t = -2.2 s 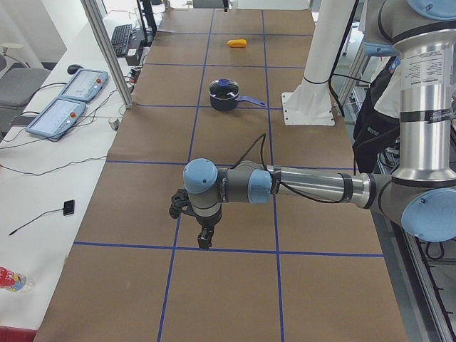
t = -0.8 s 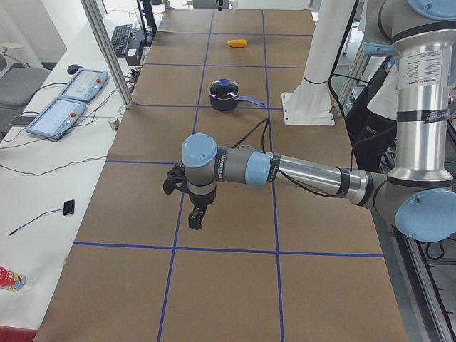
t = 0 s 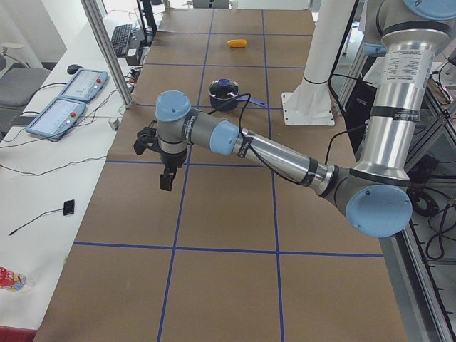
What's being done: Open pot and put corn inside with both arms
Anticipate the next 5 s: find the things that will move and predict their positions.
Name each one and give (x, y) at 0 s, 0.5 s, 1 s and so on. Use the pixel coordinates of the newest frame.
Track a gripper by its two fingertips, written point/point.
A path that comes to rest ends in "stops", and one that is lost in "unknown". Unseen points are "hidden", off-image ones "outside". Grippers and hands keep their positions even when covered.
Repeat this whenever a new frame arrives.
robot's left gripper: (168, 189)/(178, 168) (173, 147)/(178, 129) (193, 124)/(199, 109) (207, 108)/(210, 95) (214, 86)/(216, 75) (217, 85)/(219, 74) (223, 88)/(225, 77) (224, 88)/(226, 78) (223, 89)/(225, 78) (223, 88)/(225, 82) (221, 85)/(222, 78)

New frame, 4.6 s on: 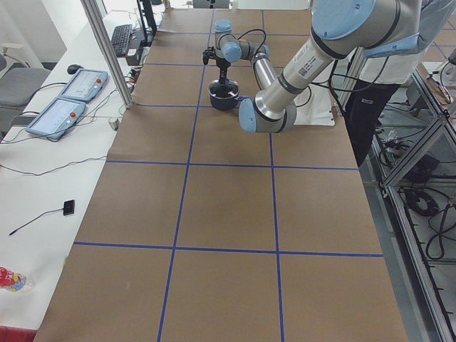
glass pot lid with blue knob: (224, 88) (224, 92) (224, 96) (224, 117) (227, 141) (230, 161) (230, 175) (231, 189) (230, 193) stops
robot's left gripper: (223, 88)/(224, 82) (220, 84)/(222, 77) (222, 94)/(224, 87) (222, 116)/(226, 108) (223, 143)/(229, 134) (228, 165)/(234, 155) (229, 182)/(235, 173) (227, 193)/(234, 183) (226, 193)/(233, 183) (221, 191)/(231, 176) (207, 198)/(218, 181)

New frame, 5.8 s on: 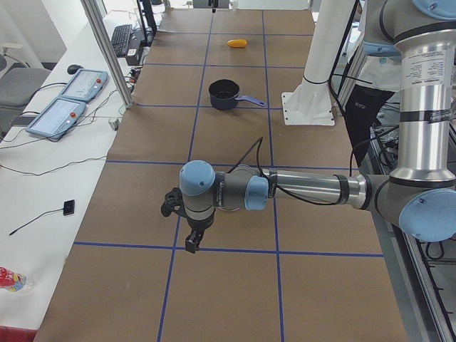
yellow corn cob: (237, 43) (237, 43) (237, 43) (237, 43) (235, 44) (224, 44) (214, 45) (208, 49) (215, 65) (223, 80) (226, 90)
robot's right gripper: (214, 13)/(210, 7) (219, 24)/(216, 18) (232, 39)/(230, 33) (237, 44)/(235, 37) (238, 46)/(236, 41) (234, 47)/(233, 44) (216, 47)/(216, 45) (205, 52)/(205, 49) (210, 71)/(211, 68) (222, 86)/(223, 83) (226, 91)/(226, 88)

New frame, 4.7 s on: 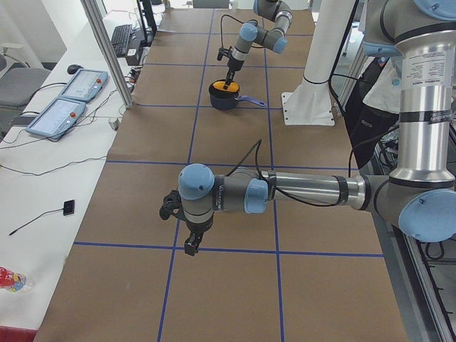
yellow corn cob: (226, 86) (226, 92) (225, 98) stops
robot's left gripper: (195, 251)/(207, 226) (196, 252)/(207, 227) (196, 252)/(208, 228) (199, 257)/(210, 232) (204, 259)/(211, 233) (203, 253)/(208, 227) (203, 253)/(208, 227) (203, 254)/(208, 228) stops
robot's right gripper: (225, 90)/(226, 86) (226, 92)/(226, 88) (222, 90)/(224, 82) (206, 72)/(207, 64) (195, 46)/(193, 38) (205, 25)/(202, 18) (224, 14)/(222, 8) (228, 13)/(227, 7) stops

